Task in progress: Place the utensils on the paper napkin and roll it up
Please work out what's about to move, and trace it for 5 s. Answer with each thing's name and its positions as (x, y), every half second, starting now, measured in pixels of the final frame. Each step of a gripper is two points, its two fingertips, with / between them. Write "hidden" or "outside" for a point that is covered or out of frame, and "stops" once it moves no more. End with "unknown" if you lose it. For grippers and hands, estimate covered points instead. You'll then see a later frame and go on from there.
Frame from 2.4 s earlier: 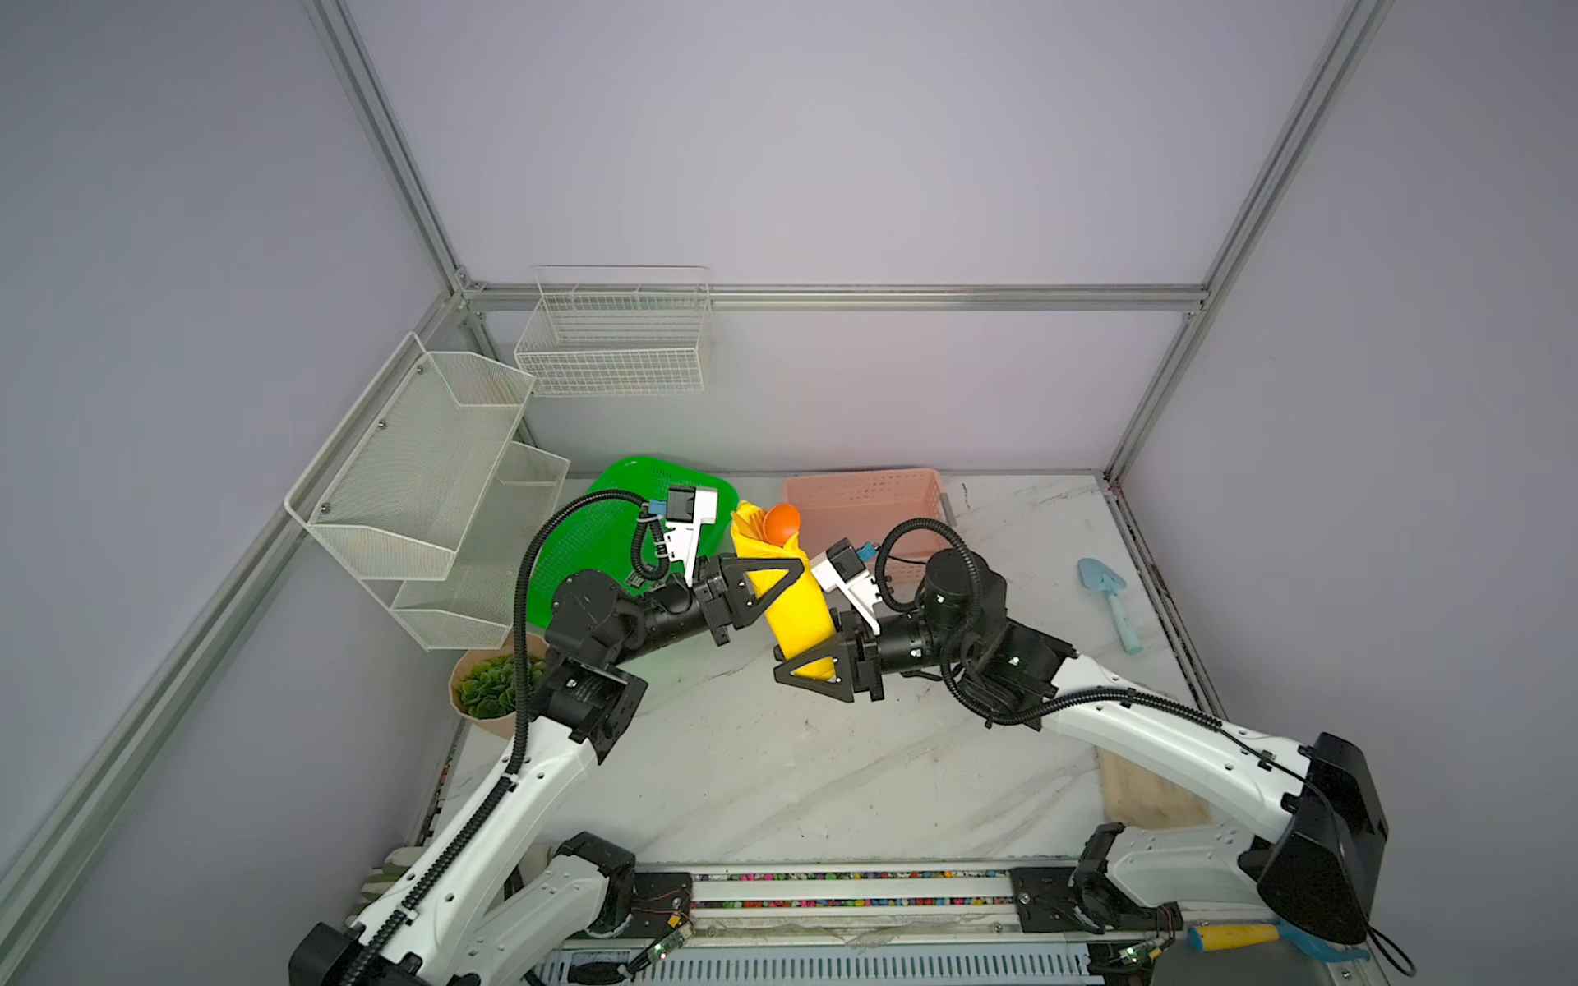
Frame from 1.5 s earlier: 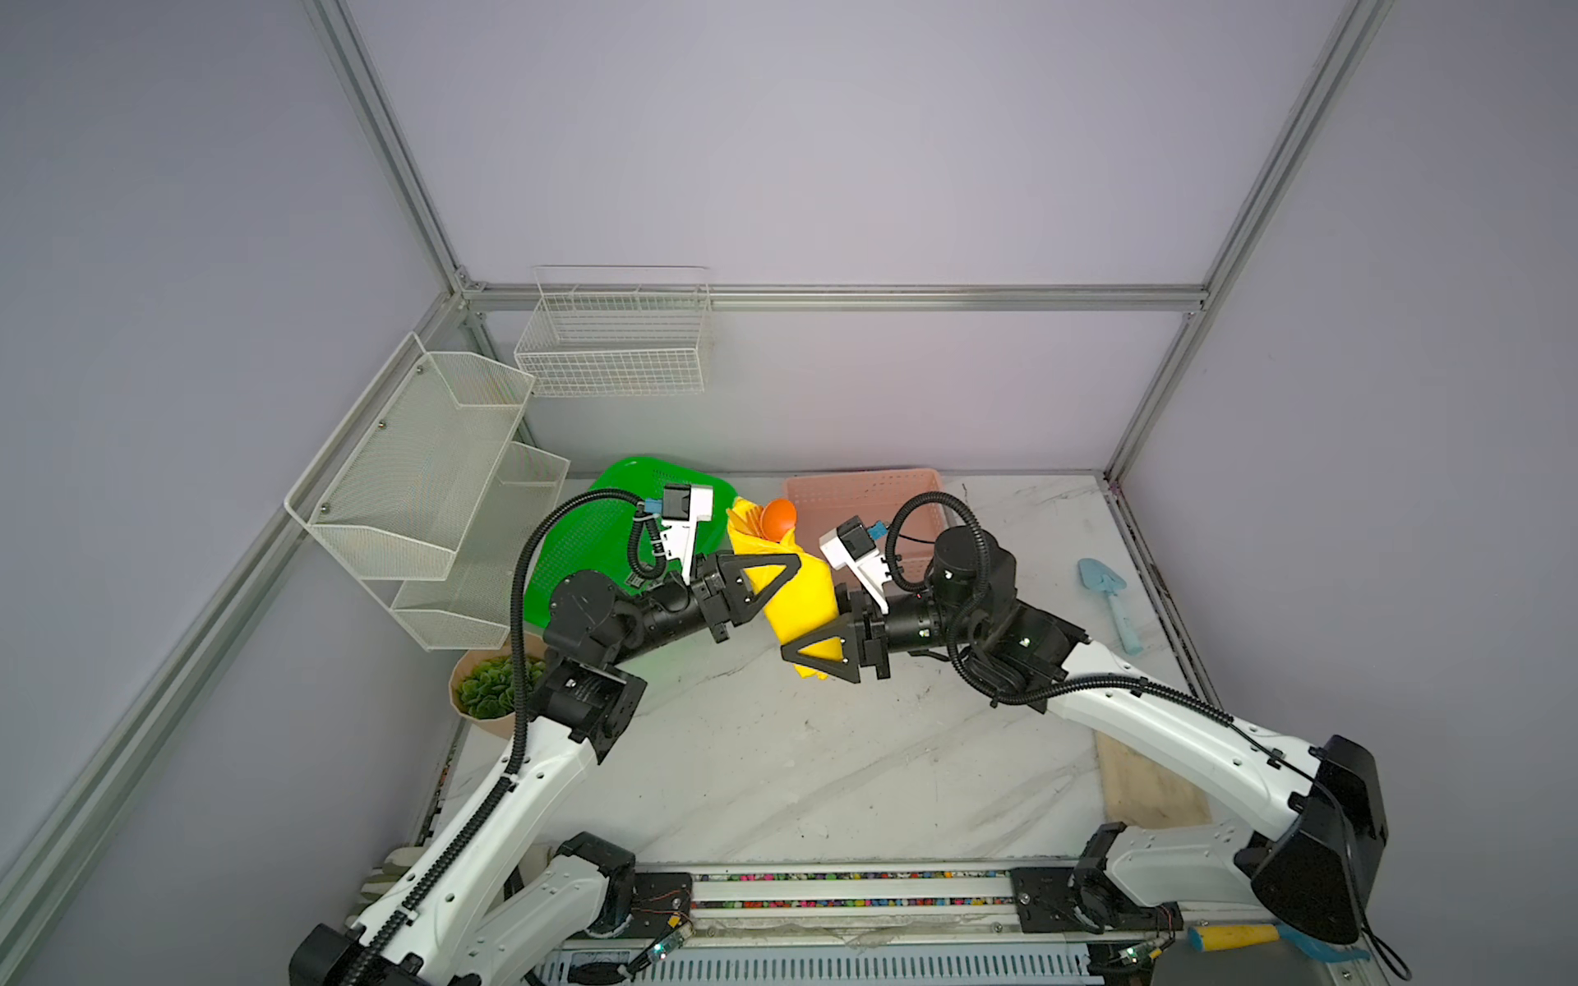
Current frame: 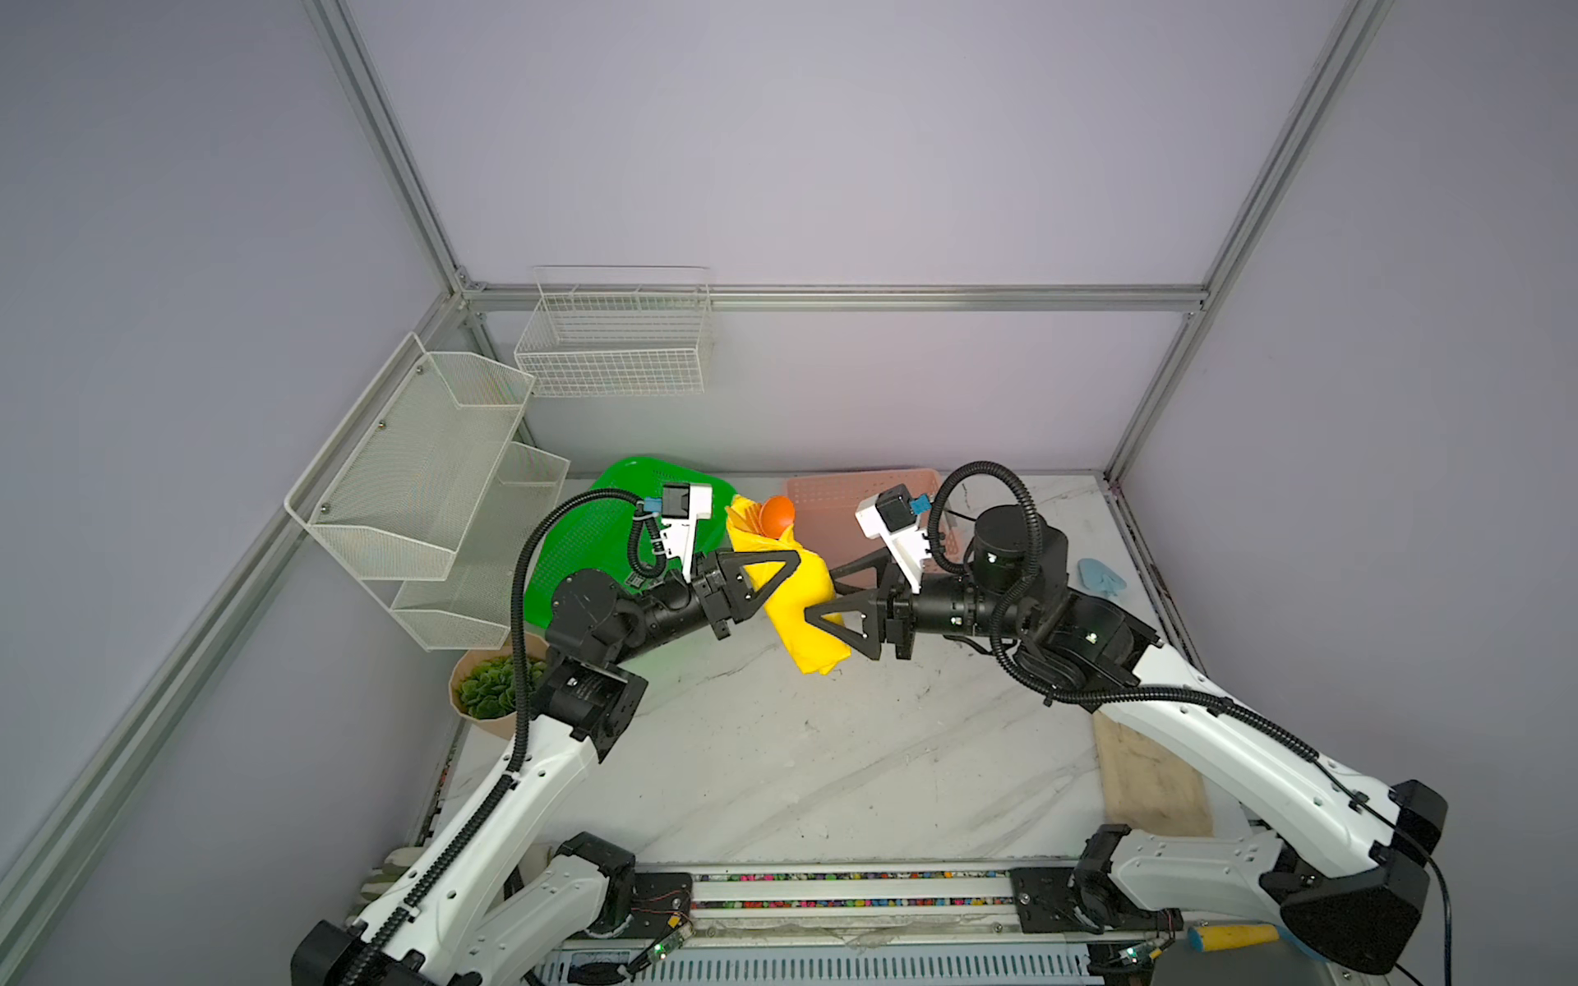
robot's left gripper: (795, 555)/(796, 556) (796, 555)/(797, 556) (795, 553)/(796, 554) (797, 554)/(797, 555) (793, 547)/(798, 561) (801, 557)/(802, 564) (802, 570)/(806, 581) (798, 576)/(800, 590) (806, 580)/(807, 585) (806, 578)/(807, 581) (811, 590)/(811, 591)
robot's right gripper: (805, 615)/(819, 584) (779, 625)/(793, 597) (776, 626)/(783, 607) (768, 625)/(769, 622) (763, 643)/(764, 637) (763, 639)/(764, 633) (764, 632)/(765, 627) (766, 619)/(766, 614) (767, 622)/(767, 617) (773, 645)/(774, 612) (835, 613)/(844, 581)

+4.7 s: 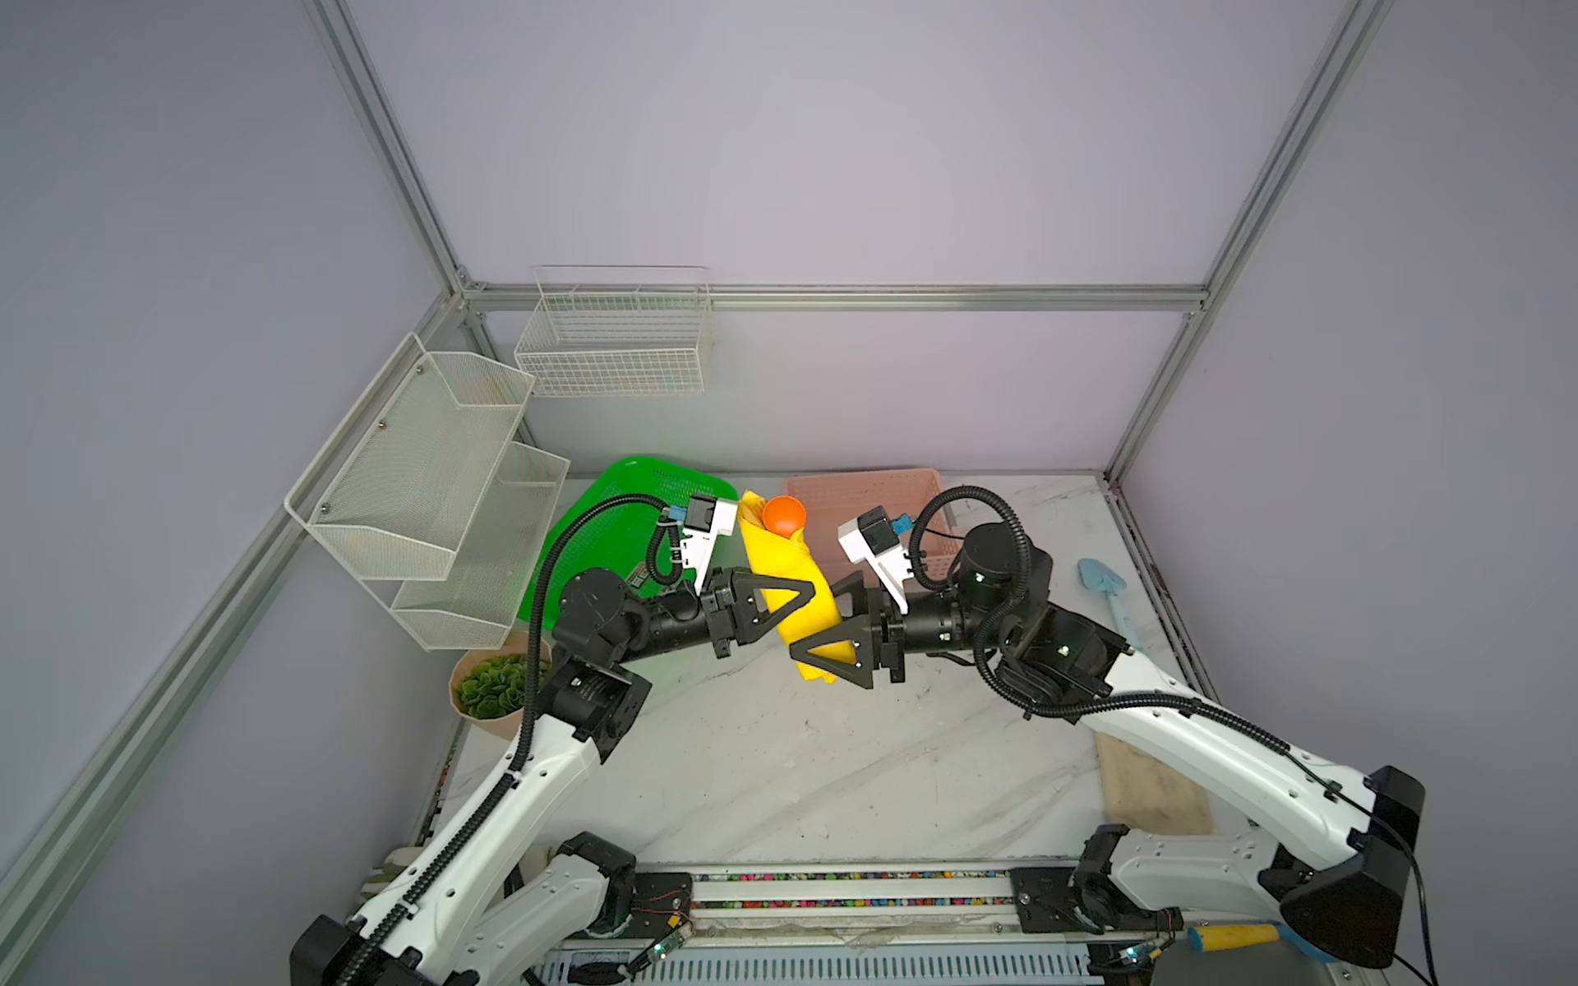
yellow paper napkin roll: (794, 589) (789, 577) (722, 476) (629, 542) (634, 562) (685, 577) (720, 595) stops
orange plastic utensils: (799, 569) (797, 560) (727, 454) hidden hidden (690, 567) (725, 583) stops
green plastic tray: (629, 552) (629, 552) (629, 552) (634, 555) (636, 557) (653, 564) (673, 572) stops
robot's left gripper: (811, 587)/(811, 588) (806, 575)/(807, 576) (729, 469)/(731, 469) (635, 519)/(638, 519) (641, 546)/(643, 547) (694, 575)/(696, 575) (738, 590)/(740, 590) (736, 597)/(738, 597) (713, 594)/(747, 592) (680, 568)/(726, 567) (610, 528)/(679, 523)
robot's right gripper: (792, 649)/(795, 613) (848, 599)/(861, 571) (858, 584)/(876, 560) (859, 596)/(875, 571) (856, 602)/(872, 578) (852, 603)/(867, 580) (851, 603)/(866, 580) (845, 603)/(859, 582) (845, 599)/(855, 579) (846, 586)/(860, 566) (984, 516)/(1051, 527)

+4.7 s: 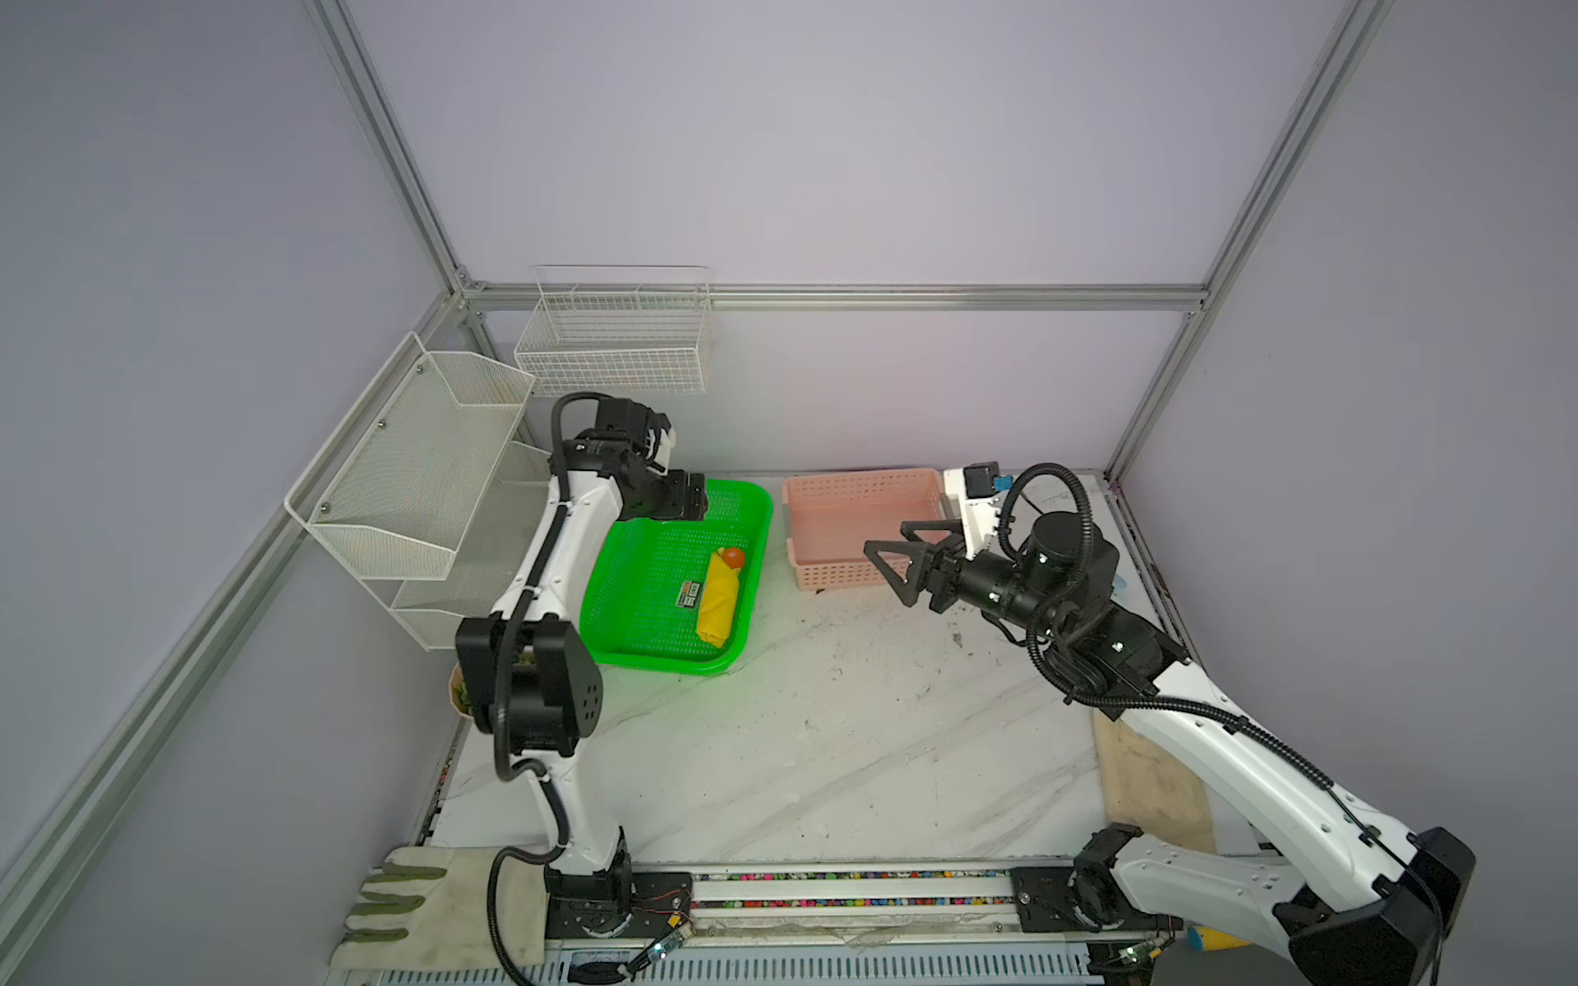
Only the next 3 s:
robot's left gripper: (654, 506)/(707, 505) (616, 586)/(686, 582) (592, 619)/(660, 609) (582, 622)/(643, 609) (593, 617)/(656, 608) (591, 603)/(652, 595) (594, 602)/(655, 595)
robot's right gripper: (869, 544)/(903, 527) (1030, 554)/(1103, 577) (1042, 591)/(1111, 616) (1034, 599)/(1097, 623) (1015, 592)/(1076, 607) (1027, 553)/(1086, 570) (1023, 558)/(1082, 575)

